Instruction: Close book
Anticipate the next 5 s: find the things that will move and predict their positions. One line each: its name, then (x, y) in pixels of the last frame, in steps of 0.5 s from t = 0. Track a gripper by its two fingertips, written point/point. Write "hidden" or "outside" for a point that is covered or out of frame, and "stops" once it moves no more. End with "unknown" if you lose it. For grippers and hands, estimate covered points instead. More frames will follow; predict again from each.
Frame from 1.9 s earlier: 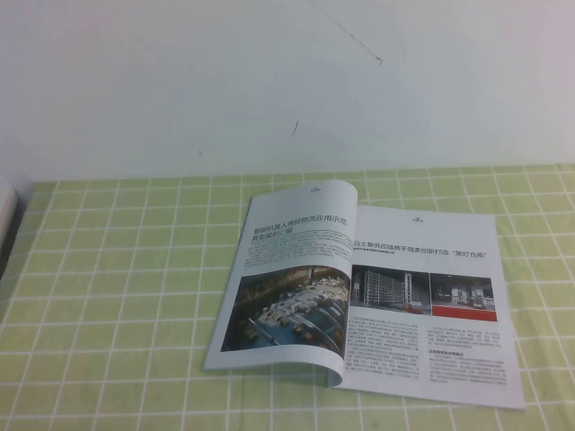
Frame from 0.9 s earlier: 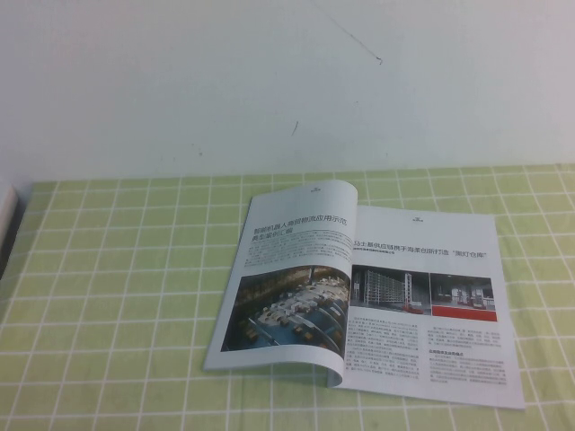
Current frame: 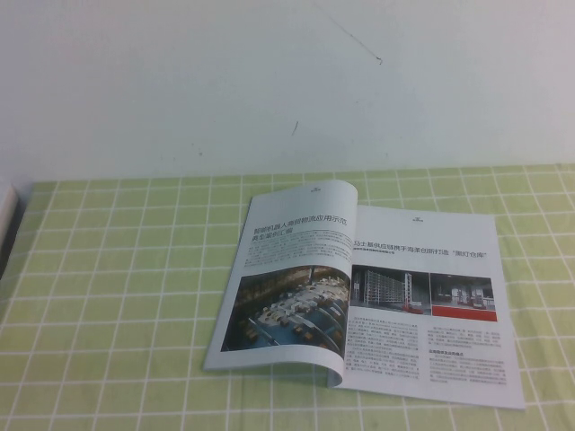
magazine: (365, 295) (365, 295) (365, 295) (365, 295) (365, 295) (365, 295) (362, 292) (370, 292) (395, 295) (399, 295) (377, 291)
left gripper: outside outside outside outside outside (199, 222)/(202, 239) (226, 267)/(225, 277) (252, 285)/(250, 296) (329, 282)/(328, 302) (366, 277)/(365, 291) (285, 243)/(282, 256)
right gripper: outside outside outside outside outside (468, 335)/(476, 352) (462, 346)/(468, 360) stops

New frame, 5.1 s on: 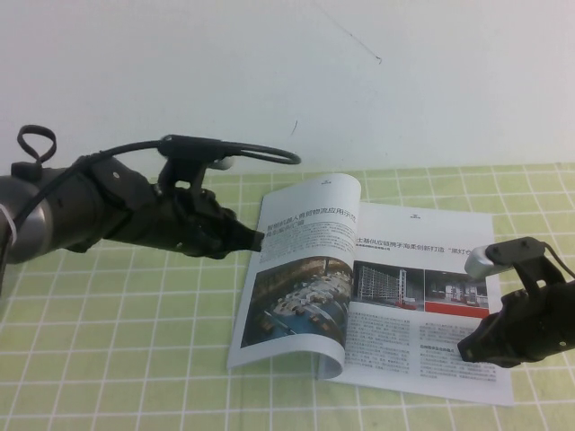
magazine: (372, 290) (392, 294) (412, 297) (416, 301) stops
left gripper: (263, 235)/(261, 248) (324, 257)/(321, 272) (384, 278)/(381, 297) (403, 264)/(393, 289) (303, 194)/(291, 225) (107, 123)/(104, 190) (42, 190)/(50, 267) (53, 275)/(68, 294) (87, 301)/(102, 320) outside outside

